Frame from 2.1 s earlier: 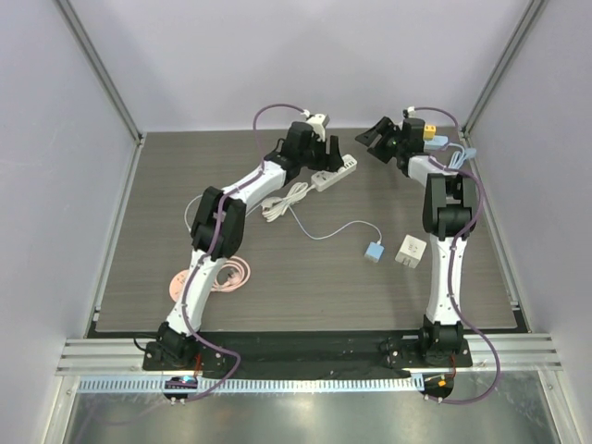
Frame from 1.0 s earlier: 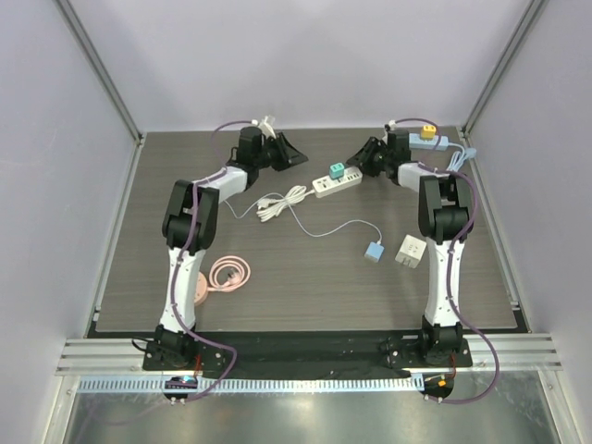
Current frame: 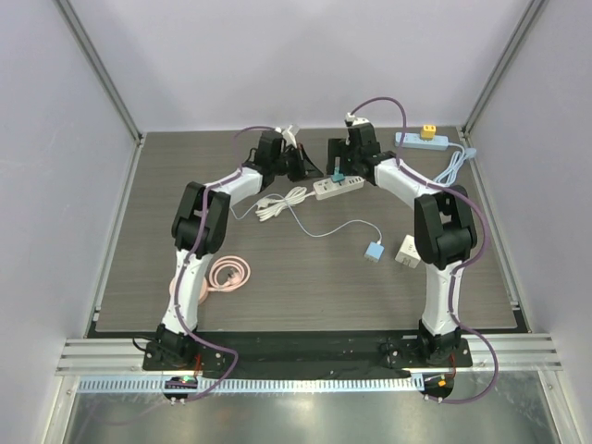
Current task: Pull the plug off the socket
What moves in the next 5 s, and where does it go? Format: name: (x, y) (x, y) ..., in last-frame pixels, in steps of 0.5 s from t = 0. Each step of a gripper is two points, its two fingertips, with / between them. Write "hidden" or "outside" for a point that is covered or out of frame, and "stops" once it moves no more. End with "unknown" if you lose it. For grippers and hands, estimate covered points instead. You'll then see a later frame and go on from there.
teal plug: (339, 174) (339, 174) hidden hidden hidden hidden hidden (367, 206) (356, 246) (349, 247) (346, 244)
robot's left gripper: (323, 175)/(323, 175) (327, 184)/(327, 184) (327, 184)/(328, 184) (330, 182)/(330, 182) (332, 181)/(333, 181) (334, 180)/(334, 180) (334, 179)/(334, 179) (323, 184)/(323, 184) (314, 170)/(315, 170) stops
robot's right gripper: (329, 168)/(355, 168) (330, 174)/(350, 173) (331, 175)/(346, 174) (332, 176)/(345, 175) (334, 175)/(347, 175) (336, 170)/(349, 170) (349, 147)/(364, 149) (355, 213)/(369, 217) (346, 247)/(358, 251) (338, 246)/(356, 253) (335, 221)/(358, 228)

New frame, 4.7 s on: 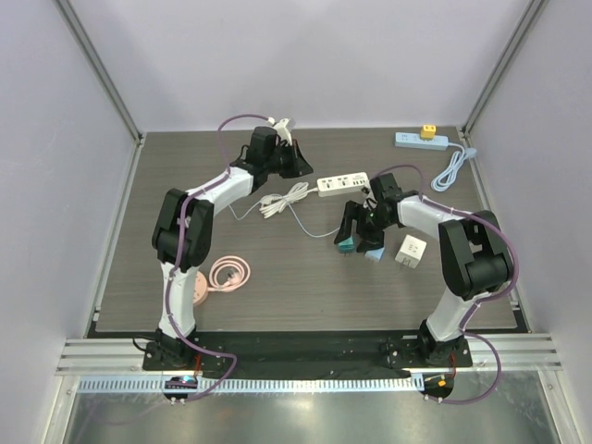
white power strip: (343, 184) (343, 184) (343, 184) (334, 173) (318, 158) (314, 154) stops
robot's left gripper: (312, 170)/(313, 170) (310, 171)/(310, 171) (299, 171)/(299, 170) (296, 168)/(297, 168) (292, 168)/(292, 168) (289, 167)/(290, 167) (291, 166)/(291, 166) (295, 162)/(298, 161) stops
robot's right gripper: (336, 242)/(357, 250) (334, 201)/(358, 207) (314, 199)/(337, 206) (311, 179)/(324, 190) (314, 153)/(321, 163) (322, 164)/(339, 175) (388, 143)/(409, 159) (405, 132)/(426, 147) (408, 136)/(432, 147) (430, 152)/(451, 162) (443, 163)/(465, 172)

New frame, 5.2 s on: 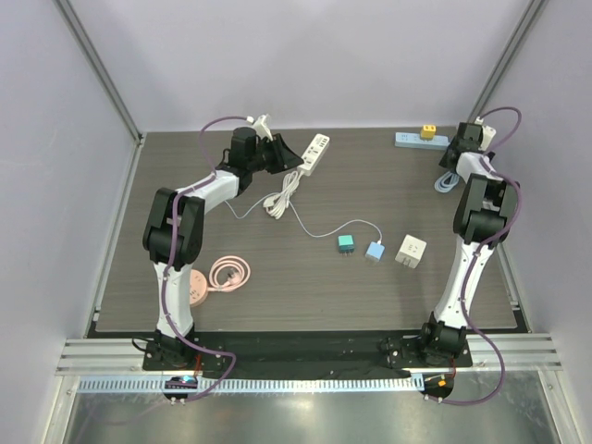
light blue power strip: (422, 142) (421, 141) (416, 142) (399, 148) (388, 155) (388, 159) (388, 159) (388, 159) (376, 167) (372, 176) (371, 179)
yellow plug: (428, 131) (428, 131) (426, 130) hidden (395, 147) (394, 153) (394, 154) (394, 154) (382, 161) (377, 169) (376, 171)
robot's left gripper: (298, 162)/(303, 161) (298, 162)/(303, 161) (299, 162)/(303, 161) (300, 163)/(305, 162) (310, 161)/(316, 160) (346, 171)/(354, 171) (349, 163)/(357, 162) (351, 156)/(358, 155) (339, 146)/(346, 144) (346, 149)/(351, 148) (359, 163)/(360, 163)
robot's right gripper: (449, 167)/(471, 177) (443, 164)/(453, 169) (442, 160)/(450, 161) (414, 184)/(423, 185) (390, 212)/(399, 214) (389, 167)/(419, 174) (378, 150)/(405, 152) (368, 146)/(390, 145) (366, 158)/(378, 157) (354, 164)/(375, 165) (366, 159)/(391, 159)

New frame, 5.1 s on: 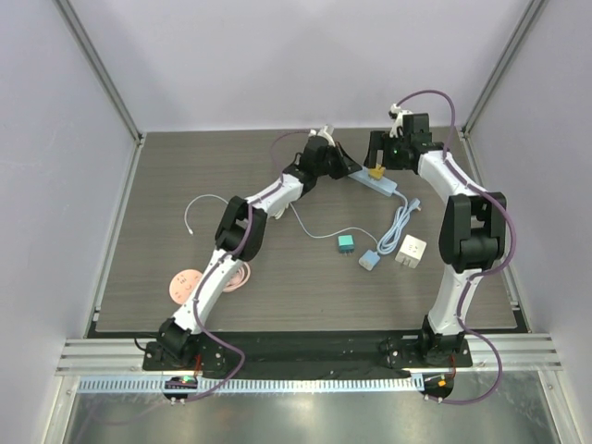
light blue charger with cable: (369, 261) (369, 261) (369, 261) (369, 261) (369, 261) (367, 263) (363, 267) stops
robot's right gripper: (365, 164)/(391, 164) (360, 171)/(384, 168) (365, 172)/(384, 168) (369, 172)/(380, 169) (370, 178)/(384, 174) (370, 177)/(380, 175) (370, 181)/(379, 178) (371, 177)/(380, 175) (369, 176)/(378, 173) (366, 173)/(375, 171) (364, 177)/(373, 173)

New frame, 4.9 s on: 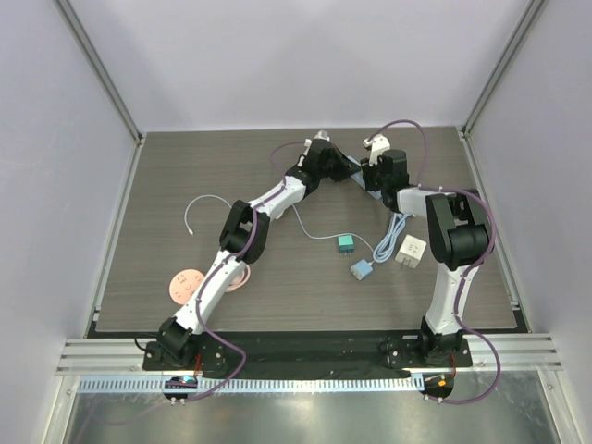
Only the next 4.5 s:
yellow plug: hidden hidden (375, 141) (378, 155) (365, 187) (339, 230) (320, 260) stops
robot's left gripper: (361, 171)/(361, 171) (362, 171)/(362, 171) (364, 173)/(364, 173) (362, 175)/(363, 174) (340, 170)/(349, 168) (309, 164)/(319, 162) (309, 164)/(320, 162) (302, 172)/(314, 172) (285, 245)/(295, 243) unknown
robot's right gripper: (364, 176)/(373, 173) (368, 174)/(376, 174) (370, 145)/(378, 145) (372, 150)/(382, 150) (354, 208)/(363, 209) (322, 262)/(330, 263) (317, 265)/(328, 266) (319, 255)/(339, 256) (337, 252)/(360, 257) unknown

